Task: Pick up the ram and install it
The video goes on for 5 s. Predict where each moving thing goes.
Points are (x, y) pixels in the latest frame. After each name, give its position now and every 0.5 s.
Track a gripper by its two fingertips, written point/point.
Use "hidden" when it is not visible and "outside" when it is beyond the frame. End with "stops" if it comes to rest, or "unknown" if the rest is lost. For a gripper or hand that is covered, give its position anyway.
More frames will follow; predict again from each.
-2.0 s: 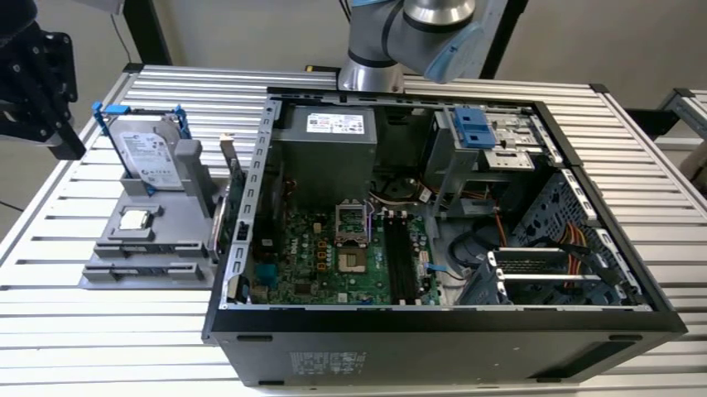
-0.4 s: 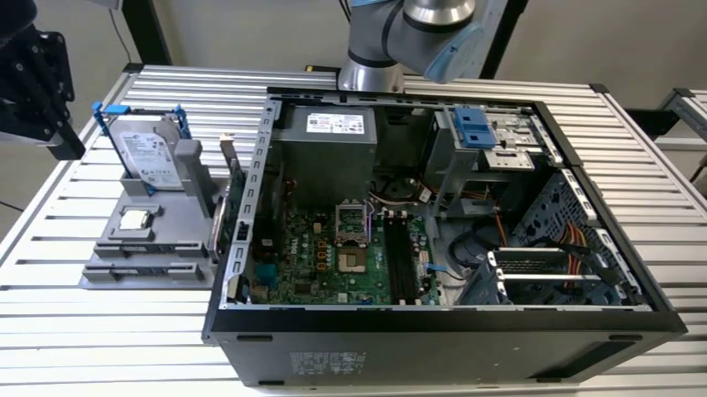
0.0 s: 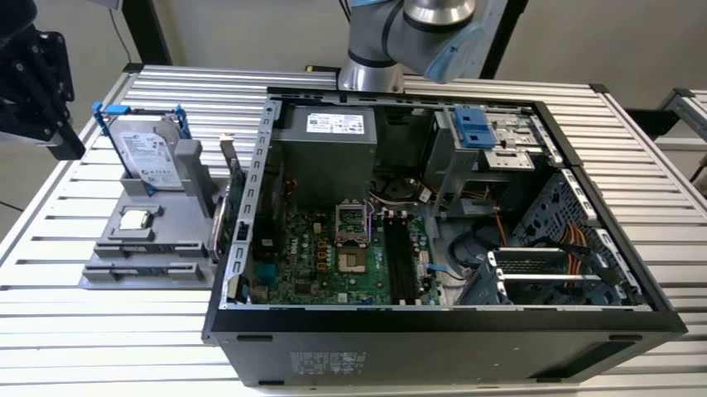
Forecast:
gripper: (73, 154)/(73, 154) (74, 154)/(74, 154) (73, 154)/(73, 154) (80, 114)/(50, 178) (80, 114)/(50, 178) (80, 114)/(50, 178) (81, 114)/(50, 178) (84, 116)/(50, 180) (86, 118)/(52, 181) stops

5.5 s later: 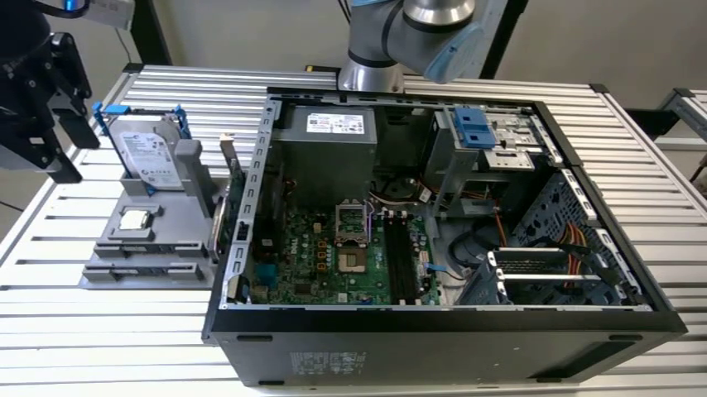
gripper: (91, 124)/(57, 187) (92, 126)/(60, 188) (95, 127)/(63, 190) (96, 130)/(65, 191) (97, 132)/(66, 193) (99, 134)/(67, 196) (100, 137)/(68, 198) (101, 138)/(69, 199) (102, 139)/(70, 201) stops

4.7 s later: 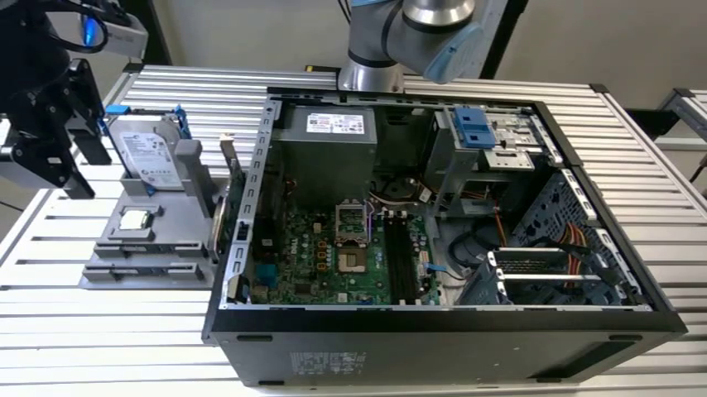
gripper: (103, 142)/(72, 203) (103, 144)/(73, 205) (104, 146)/(73, 207) (105, 148)/(74, 209) (106, 151)/(75, 212) (107, 154)/(76, 215) (108, 157)/(78, 217) (109, 159)/(80, 219) (111, 161)/(81, 221) stops

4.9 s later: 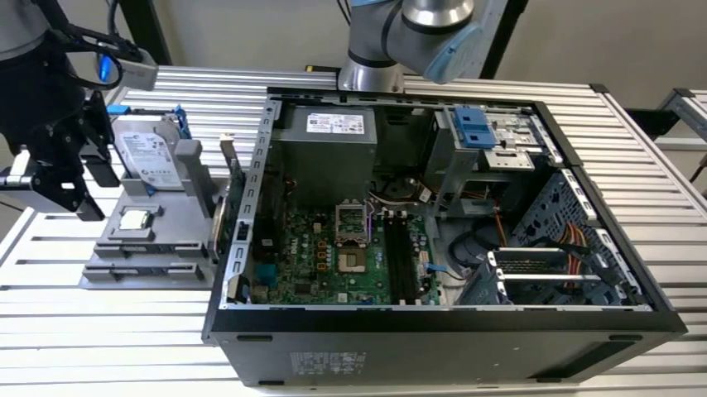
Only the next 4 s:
gripper: (112, 165)/(83, 226) (111, 169)/(82, 230) (112, 172)/(82, 234) (113, 175)/(83, 237) (113, 178)/(84, 239) (115, 181)/(85, 242) (116, 184)/(87, 245) (118, 185)/(89, 246) (121, 188)/(92, 248)

